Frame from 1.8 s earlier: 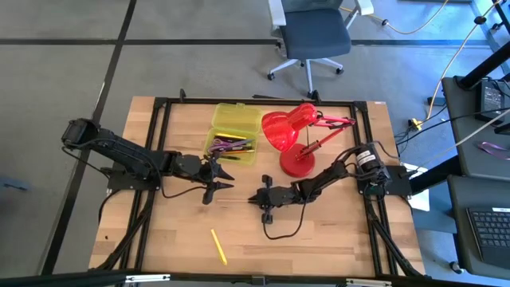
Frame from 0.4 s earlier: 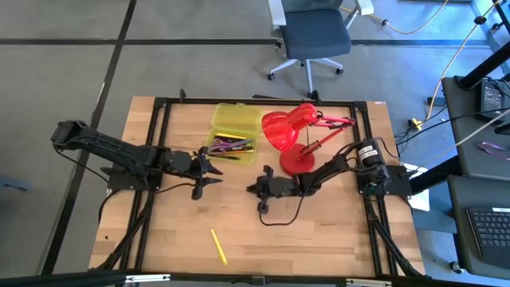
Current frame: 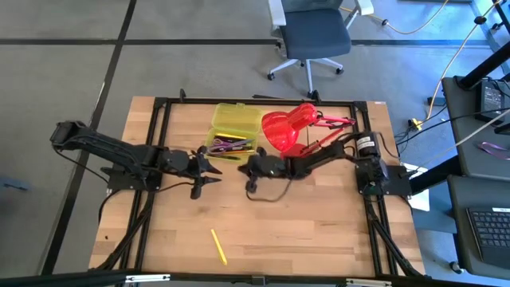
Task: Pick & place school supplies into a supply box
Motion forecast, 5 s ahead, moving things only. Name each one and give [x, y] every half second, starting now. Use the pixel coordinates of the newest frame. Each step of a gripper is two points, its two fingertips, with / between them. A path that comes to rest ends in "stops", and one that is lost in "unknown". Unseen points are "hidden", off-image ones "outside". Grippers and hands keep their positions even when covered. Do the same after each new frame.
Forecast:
wooden pencil: [224, 169] [226, 153] [227, 152] [241, 142] stops
yellow marker: [219, 247] [219, 247] [219, 247] [219, 247] [219, 247] [219, 247] [218, 248] [219, 241] [225, 204] [232, 166] [232, 166]
robot's left gripper: [222, 174]/[222, 180] [220, 174]/[220, 179] [220, 177]/[219, 183] [222, 197]/[220, 203] [226, 229]/[221, 236] [226, 251]/[220, 258] [223, 248]/[219, 254] [221, 248]/[220, 249] [228, 204]/[227, 206] [231, 149]/[231, 149] [231, 144]/[231, 145]
robot's right gripper: [238, 168]/[238, 167] [241, 150]/[241, 149] [242, 151]/[243, 149] [242, 156]/[243, 153] [256, 178]/[258, 174] [260, 189]/[262, 186] [262, 198]/[263, 195] [264, 207]/[265, 203] [267, 199]/[268, 195] [266, 180]/[267, 176] [265, 175]/[266, 171]

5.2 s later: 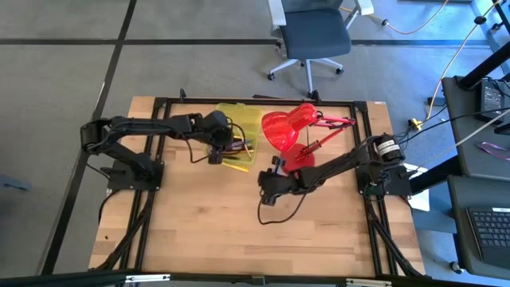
yellow marker: [232, 166] [232, 166] [232, 166] [232, 166] [232, 166] [232, 166] [233, 167] [234, 168] [231, 172] [228, 176] [221, 180]
robot's left gripper: [231, 145]/[231, 146] [236, 145]/[234, 155] [231, 153]/[229, 162] [232, 158]/[229, 167] [232, 159]/[229, 168] [231, 159]/[229, 168] [231, 160]/[229, 168] [231, 160]/[228, 169] [225, 164]/[224, 173] [221, 169]/[220, 177] [220, 175]/[219, 183]
robot's right gripper: [259, 179]/[260, 175] [252, 177]/[254, 173] [250, 176]/[254, 166] [243, 176]/[247, 166] [247, 176]/[251, 167] [244, 175]/[248, 166] [244, 176]/[247, 170] [246, 176]/[247, 173] [245, 176]/[246, 174] [243, 178]/[243, 176] [241, 179]/[241, 179]

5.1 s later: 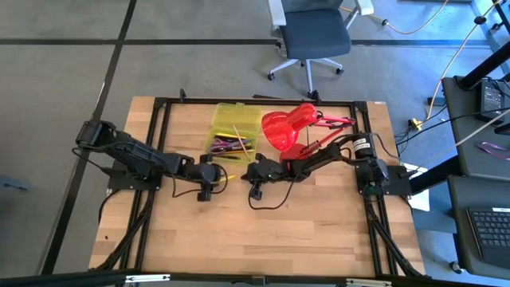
yellow-green supply box: [233, 134] [233, 134] [233, 134] [233, 134] [233, 134] [233, 141] [231, 152] [230, 164] [229, 168] stops
wooden pencil: [241, 142] [241, 143] [241, 143] [241, 143] [241, 143] [240, 151] [239, 164] [238, 178] [237, 184] stops
yellow marker: [220, 180] [219, 181] [220, 180] [222, 175] [225, 160] [228, 162] [230, 176] [233, 189] [233, 196] stops
purple scissors: [229, 144] [229, 144] [229, 144] [229, 144] [229, 144] [229, 152] [227, 165] [226, 177] [225, 183] stops
robot's left gripper: [219, 177]/[218, 185] [218, 180]/[218, 184] [218, 181]/[218, 182] [222, 174]/[222, 175] [225, 150]/[225, 152] [223, 163]/[223, 163] [221, 186]/[221, 187] [226, 192]/[226, 194] [227, 183]/[227, 183] [228, 169]/[228, 169] [228, 172]/[228, 172]
robot's right gripper: [241, 179]/[241, 178] [242, 179]/[242, 179] [244, 179]/[244, 179] [252, 177]/[252, 176] stops

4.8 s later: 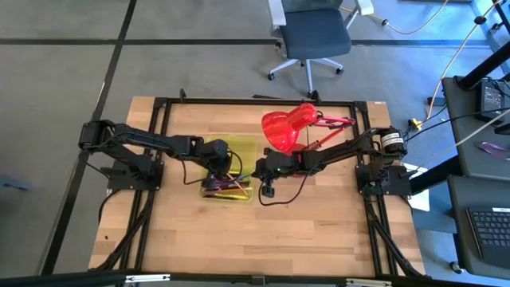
robot's left gripper: [228, 172]/[228, 172] [229, 170]/[229, 170] [220, 175]/[220, 175] [215, 171]/[215, 171] [204, 153]/[204, 153] [203, 146]/[203, 146] [205, 146]/[205, 146] [207, 145]/[207, 145] [208, 143]/[208, 145] [210, 147]/[211, 154] [210, 148]/[212, 155]
robot's right gripper: [251, 176]/[251, 176] [252, 176]/[252, 176] [253, 177]/[253, 176] [257, 176]/[257, 176] [257, 174]/[257, 173] [258, 171]/[258, 170] [260, 168]/[260, 167] [259, 166]/[260, 163] stops

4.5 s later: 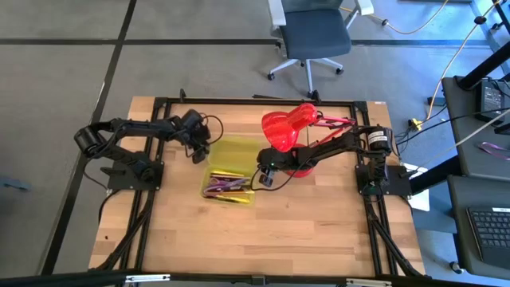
yellow-green supply box: [230, 170] [231, 170] [231, 170] [231, 171] [231, 171] [230, 180] [230, 190] [232, 197] [234, 202] [237, 205] [239, 205]
wooden pencil: [230, 182] [230, 182] [230, 182] [229, 183] [230, 183] [230, 192] [231, 198] [234, 203] stops
yellow marker: [233, 199] [232, 199] [232, 200] [232, 200] [233, 201] [232, 208] [236, 214] [243, 218] stops
purple scissors: [225, 186] [224, 186] [224, 187] [224, 187] [225, 188] [225, 193] [227, 202] [230, 207] stops
robot's left gripper: [210, 147]/[211, 154] [210, 148]/[212, 155] [211, 148]/[211, 155] [210, 148]/[210, 156] [211, 142]/[212, 150] [214, 140]/[214, 148] [218, 154]/[216, 162] [222, 166]/[219, 175] [224, 172]/[220, 180] [224, 192]/[219, 200] [228, 203]/[223, 210]
robot's right gripper: [258, 166]/[260, 162] [257, 166]/[259, 161] [254, 165]/[255, 161] [255, 159]/[256, 154] [257, 157]/[258, 153] [256, 162]/[257, 157] [255, 161]/[256, 156] [256, 160]/[257, 156] [264, 182]/[264, 177] [267, 206]/[267, 200] [266, 207]/[267, 201]

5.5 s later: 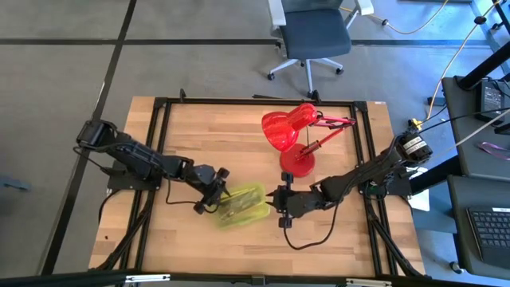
yellow-green supply box: [242, 206] [241, 200] [240, 194] [239, 188] stops
wooden pencil: [239, 202] [239, 196] [239, 190] [239, 184] stops
yellow marker: [248, 214] [246, 209] [245, 204] [243, 199] stops
purple scissors: [236, 206] [236, 200] [235, 194] [235, 188] stops
robot's left gripper: [228, 197]/[223, 205] [233, 182]/[229, 189] [231, 177]/[227, 185] [229, 168]/[226, 177] [217, 158]/[216, 167] [222, 176]/[221, 184] [224, 180]/[223, 188] [219, 158]/[218, 167] [207, 139]/[208, 147] [201, 134]/[203, 141] [198, 134]/[199, 141]
robot's right gripper: [266, 202]/[266, 197] [263, 195]/[264, 189] [261, 187]/[262, 182] [263, 183]/[263, 177] [275, 193]/[274, 188] [275, 194]/[275, 188] [276, 196]/[276, 191] [289, 189]/[288, 183] [303, 185]/[302, 180] [306, 179]/[305, 174] [315, 180]/[314, 174]

